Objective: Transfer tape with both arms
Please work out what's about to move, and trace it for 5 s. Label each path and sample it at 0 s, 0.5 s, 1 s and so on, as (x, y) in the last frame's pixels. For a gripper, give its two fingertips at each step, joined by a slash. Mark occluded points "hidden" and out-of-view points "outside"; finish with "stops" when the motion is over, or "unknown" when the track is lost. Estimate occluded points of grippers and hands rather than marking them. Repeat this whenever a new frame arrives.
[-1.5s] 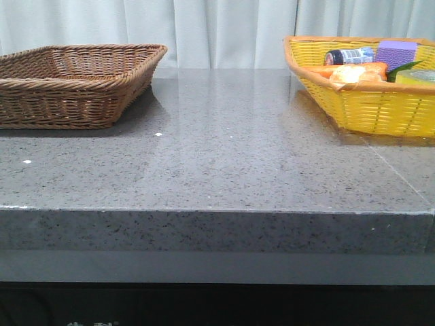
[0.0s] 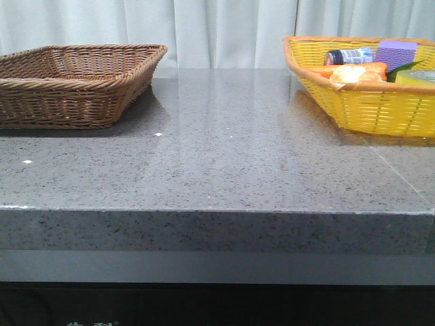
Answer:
yellow tape roll: (420, 82) (420, 82) (420, 82) (420, 82) (420, 82) (420, 82) (420, 72) (421, 30) hidden hidden (222, 114)
robot's right gripper: outside outside outside outside outside outside outside outside outside outside (225, 80)/(230, 76)

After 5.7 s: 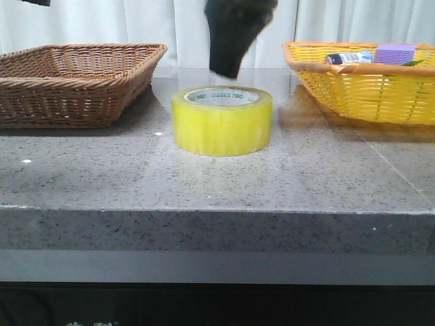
yellow tape roll: (222, 121) (222, 121) (222, 121) (222, 121) (222, 121) (222, 121) (222, 121) (224, 108) (220, 67) (159, 6) (97, 22)
robot's left gripper: outside outside outside outside outside (202, 28)/(213, 41) (225, 107)/(236, 121) (227, 135)/(234, 145) (238, 70)/(246, 75) (171, 3)/(183, 5) (87, 6)/(99, 7)
robot's right gripper: (220, 65)/(232, 60) outside outside outside stops

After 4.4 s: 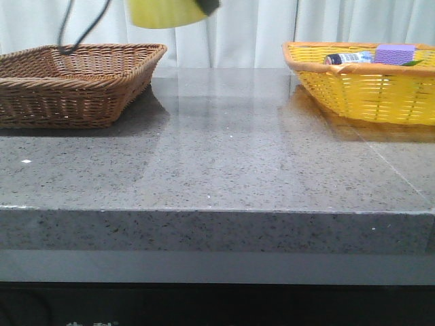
yellow tape roll: (169, 4) (106, 19) (57, 36) (61, 57) (65, 73) stops
robot's left gripper: (187, 3)/(199, 5) (93, 3)/(105, 4) (78, 45)/(91, 46) (84, 62)/(95, 64) (83, 78)/(107, 81) (73, 15)/(102, 18) outside outside outside outside outside

